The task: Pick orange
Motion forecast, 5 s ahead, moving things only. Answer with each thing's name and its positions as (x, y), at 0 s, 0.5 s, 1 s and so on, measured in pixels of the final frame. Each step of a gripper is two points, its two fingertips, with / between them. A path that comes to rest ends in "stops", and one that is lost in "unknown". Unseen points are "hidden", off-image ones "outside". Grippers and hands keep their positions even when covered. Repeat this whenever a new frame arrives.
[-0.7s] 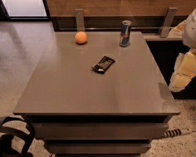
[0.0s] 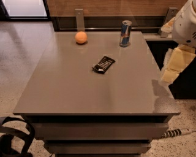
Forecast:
robot gripper: (163, 86)/(160, 80) (140, 80)/(138, 75) (118, 75)/(117, 70) (109, 58)/(111, 53) (105, 51)/(107, 46) (99, 47)/(101, 41) (89, 42)/(93, 36) (82, 40)/(86, 34) (79, 42)/(83, 33) (76, 42)/(81, 33) (74, 43)/(79, 33)

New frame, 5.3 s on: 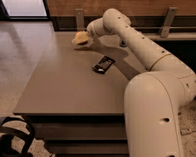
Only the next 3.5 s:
orange: (81, 37) (81, 37) (81, 37) (76, 39) (76, 39) (75, 39) (72, 35) (70, 32)
robot gripper: (73, 43)/(78, 33) (69, 46)/(77, 35) (67, 48)/(78, 36) (70, 44)/(75, 37) (70, 44)/(75, 37) (69, 44)/(74, 37) (66, 40)/(71, 33) (63, 37)/(69, 30)

